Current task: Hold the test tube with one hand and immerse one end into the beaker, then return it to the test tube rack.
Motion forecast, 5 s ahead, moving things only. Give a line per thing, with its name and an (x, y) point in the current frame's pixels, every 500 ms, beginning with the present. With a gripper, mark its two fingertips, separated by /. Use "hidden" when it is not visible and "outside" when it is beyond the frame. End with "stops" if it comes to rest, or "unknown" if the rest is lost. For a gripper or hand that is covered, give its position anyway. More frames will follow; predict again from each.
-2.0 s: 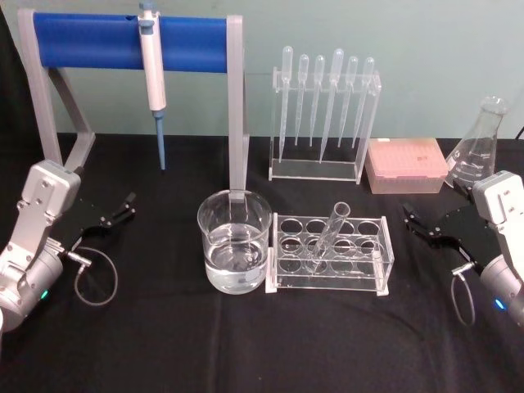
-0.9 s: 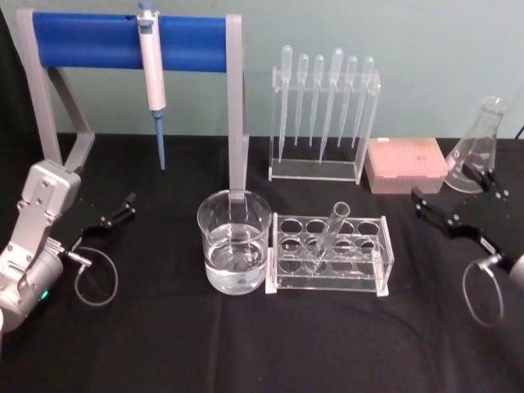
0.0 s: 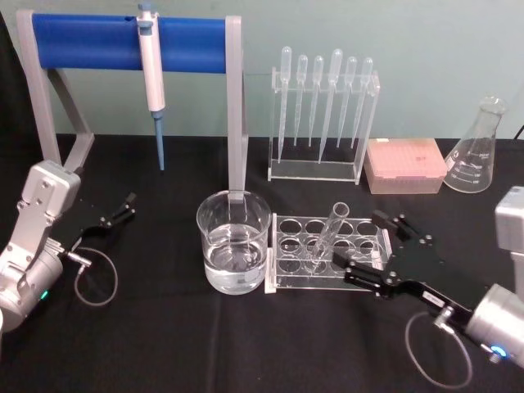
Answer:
glass test tube: (327, 237) (327, 237) (327, 237) (327, 237) (326, 237) (329, 226) (335, 189) (338, 161) stops
robot's right gripper: (336, 258)/(373, 221) (310, 252)/(345, 214) (305, 245)/(341, 209) (310, 239)/(335, 214) (320, 231)/(329, 222) (322, 223)/(331, 214) (326, 178)/(334, 167) (330, 152)/(338, 141) stops

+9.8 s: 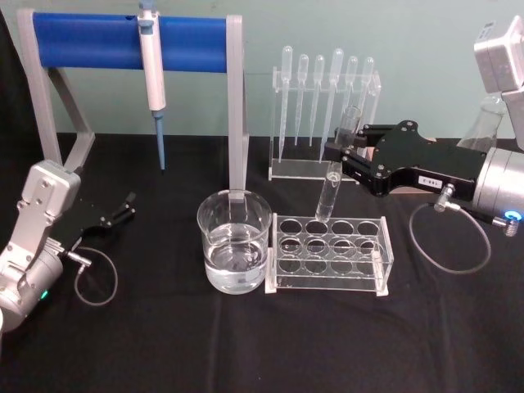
glass test tube: (337, 164) (309, 150) (281, 137) (253, 161) (237, 183) (237, 201) (239, 214) (240, 219) stops
robot's right gripper: (330, 153)/(338, 142) (330, 145)/(338, 134) (275, 126)/(282, 113) (228, 153)/(235, 141) (226, 175)/(233, 164) (228, 191)/(235, 180) (228, 204)/(235, 194) (230, 209)/(236, 198) stops

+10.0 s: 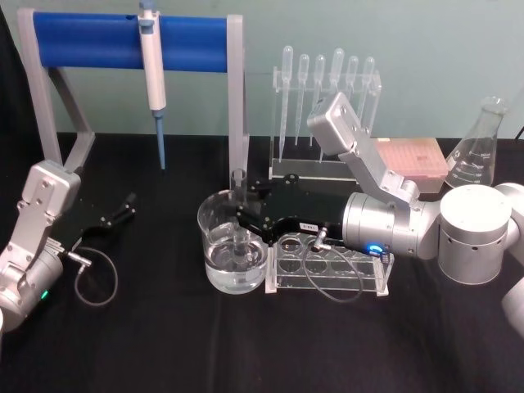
glass test tube: (240, 219) (240, 219) (239, 212) (236, 190) (240, 151) (295, 159) (328, 173) (328, 192) (326, 209) (322, 222) (320, 230)
robot's right gripper: (230, 209)/(236, 198) (230, 209)/(236, 198) (230, 209)/(236, 198) (225, 180)/(232, 168) (232, 136)/(240, 124) (297, 129)/(305, 116) (323, 163)/(331, 153) (321, 181)/(329, 171) (319, 198)/(327, 188) (314, 212)/(321, 202) (313, 218)/(320, 208)

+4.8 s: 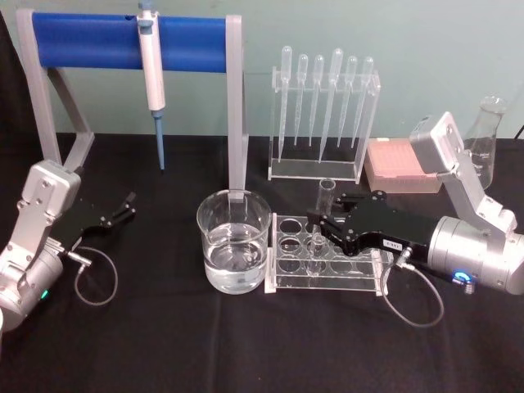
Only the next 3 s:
glass test tube: (320, 228) (321, 232) (322, 237) stops
robot's right gripper: (313, 217)/(320, 208) (311, 219)/(321, 206) (300, 218)/(324, 186) (313, 174)/(352, 135) (386, 165)/(438, 145) (401, 193)/(451, 182) (400, 193)/(450, 181)

